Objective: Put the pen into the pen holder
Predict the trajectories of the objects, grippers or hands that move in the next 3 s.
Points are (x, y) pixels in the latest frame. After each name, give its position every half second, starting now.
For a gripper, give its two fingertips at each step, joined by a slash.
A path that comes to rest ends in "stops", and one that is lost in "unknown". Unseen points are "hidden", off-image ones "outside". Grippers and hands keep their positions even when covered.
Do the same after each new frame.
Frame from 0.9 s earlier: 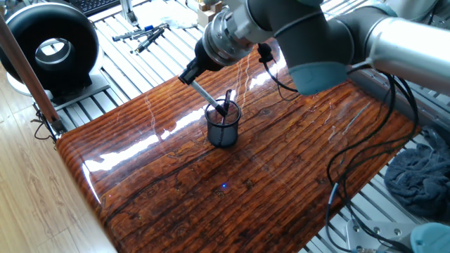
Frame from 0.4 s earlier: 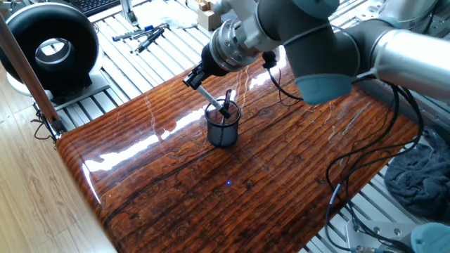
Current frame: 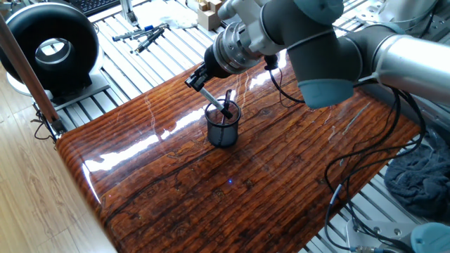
gray marker with black cap: (214, 101) (215, 106) (216, 116) stops
gripper: (187, 77)/(187, 77) (186, 81)/(192, 75) (184, 84)/(194, 74) (185, 85)/(194, 75) (186, 78)/(192, 72) (188, 73)/(190, 71) (192, 69)/(193, 69)

